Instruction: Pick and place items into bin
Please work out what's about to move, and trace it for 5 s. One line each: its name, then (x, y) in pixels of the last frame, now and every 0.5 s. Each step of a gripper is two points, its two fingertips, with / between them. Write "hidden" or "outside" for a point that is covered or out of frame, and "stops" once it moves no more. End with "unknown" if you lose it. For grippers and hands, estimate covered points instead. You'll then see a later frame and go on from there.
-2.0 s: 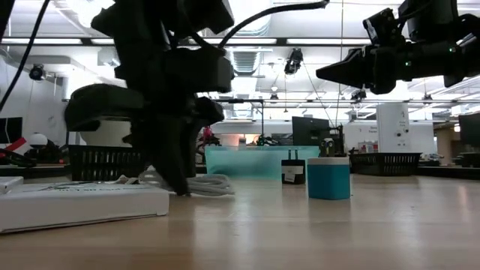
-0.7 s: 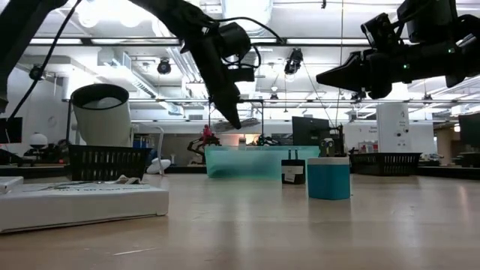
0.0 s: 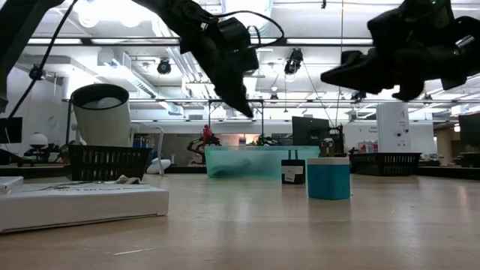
black charger with white label: (293, 171) (293, 171) (293, 171) (293, 171) (293, 171) (296, 171) (233, 145) (170, 109) hidden hidden hidden
robot's left gripper: (251, 113)/(249, 111) (286, 102)/(277, 101) (299, 141)/(291, 145) (296, 149)/(289, 154) (297, 165)/(289, 170) (299, 165)/(294, 170) (235, 142)/(232, 140) (172, 109)/(177, 105) (133, 118)/(140, 114) (128, 125)/(138, 122) (190, 91)/(195, 80)

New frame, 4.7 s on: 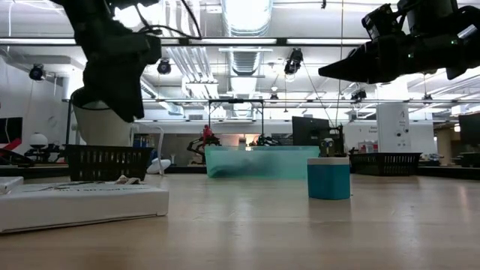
teal and white charger: (329, 178) (331, 178) (333, 178) (335, 178) (337, 178) (338, 177) (337, 176) (329, 175) (316, 172) (218, 99) (154, 80)
robot's left gripper: (136, 118)/(144, 113) (241, 71)/(243, 54) (298, 148)/(305, 143) (304, 163)/(319, 166) (315, 155)/(324, 162) (326, 138)/(335, 142) (324, 165)/(339, 173) (332, 168)/(344, 177) (324, 168)/(329, 174) (222, 103)/(222, 99) (153, 78)/(154, 72)

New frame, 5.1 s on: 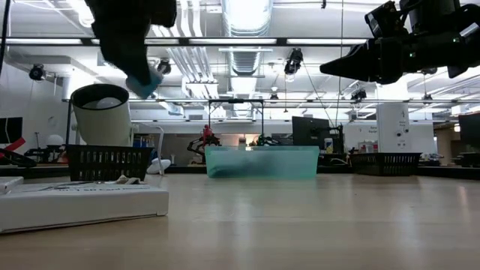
teal and white charger: (144, 80) (102, 111) hidden hidden hidden hidden hidden hidden hidden hidden hidden
flat white and green box: (79, 204) (79, 204) (79, 204) (79, 204) (79, 204) (79, 204) (118, 175) (167, 139) (216, 103) (243, 82) (265, 65)
robot's left gripper: (149, 88)/(151, 82) (109, 118)/(109, 117) (118, 121)/(114, 120) (181, 109)/(163, 106) (166, 154)/(127, 155) (175, 154)/(129, 157) (162, 195)/(127, 201) (157, 199)/(155, 199) (226, 89)/(226, 89) (251, 47)/(251, 47) (258, 43)/(258, 43)
robot's right gripper: (318, 70)/(318, 70) (318, 70)/(318, 70) (318, 70)/(318, 70) (319, 74)/(318, 73) (319, 73)/(318, 73) (319, 74)/(318, 74) (319, 75)/(319, 75) (320, 77)/(319, 77) (320, 77)/(319, 78) (322, 66)/(319, 73) (315, 25)/(309, 39)

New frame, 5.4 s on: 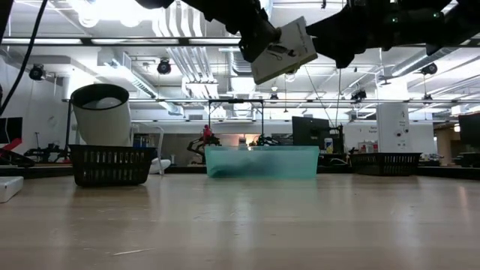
flat white and green box: (282, 51) (284, 54) (285, 56) (310, 63) (340, 80) (370, 109) (388, 126) (386, 127) (381, 132) (381, 136) (384, 139)
robot's left gripper: (269, 32)/(269, 32) (270, 32)/(270, 32) (268, 29)/(270, 34) (238, 22)/(243, 34) (213, 37)/(219, 48) (210, 41)/(216, 53) (210, 42)/(216, 53) (210, 42)/(216, 53) stops
robot's right gripper: (304, 32)/(302, 44) (290, 35)/(289, 45) (287, 51)/(287, 52) (311, 61)/(311, 62) (342, 73)/(343, 73) (375, 105)/(377, 105) (384, 121)/(385, 121) (382, 119)/(384, 119) (379, 127)/(381, 127) (370, 127)/(372, 127) (380, 130)/(382, 130)

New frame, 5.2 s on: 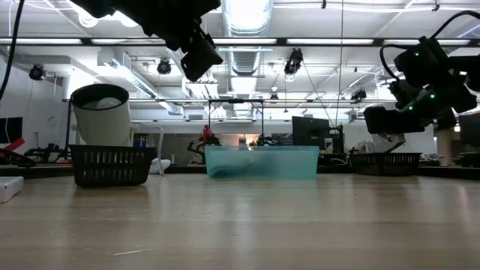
flat white and green box: (3, 188) (3, 188) (3, 188) (3, 188) (3, 188) (3, 188) (3, 188) (3, 188) (2, 189) (9, 192) (43, 158)
robot's left gripper: (209, 45)/(215, 56) (209, 45)/(215, 56) (209, 45)/(215, 56) (209, 43)/(215, 54) (248, 6)/(248, 12) (139, 97)/(128, 79) outside outside outside outside outside
robot's right gripper: (386, 132)/(388, 132) (382, 129)/(389, 129) (382, 129)/(389, 129) (334, 101)/(336, 103) (332, 96)/(333, 99) (332, 97)/(333, 99) (334, 104)/(334, 106) (334, 108)/(335, 109) stops

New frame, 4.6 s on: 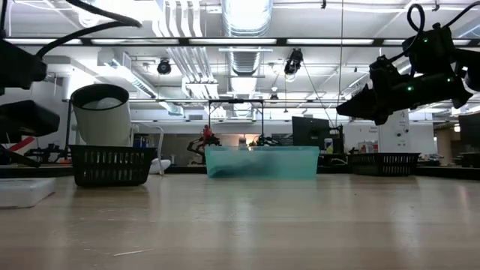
flat white and green box: (11, 193) (51, 149) (114, 105) (174, 75) (202, 63) (224, 49) (235, 47) (239, 49) (261, 66) (331, 85) (367, 104)
robot's left gripper: outside outside (89, 81)/(89, 81) (157, 62)/(157, 62) (206, 39)/(206, 39) (218, 32)/(218, 32) (227, 43)/(227, 43) (229, 39)/(229, 39) (226, 47)/(223, 36) (220, 50)/(212, 43) (218, 54)/(209, 52)
robot's right gripper: (335, 110)/(335, 112) (335, 110)/(335, 112) (336, 72)/(335, 74) (329, 56)/(324, 51) (353, 25)/(331, 7) (298, 31)/(279, 11) (264, 41)/(250, 20) (261, 51)/(253, 39) (271, 62)/(269, 60) (334, 76)/(333, 75) (377, 94)/(376, 93)

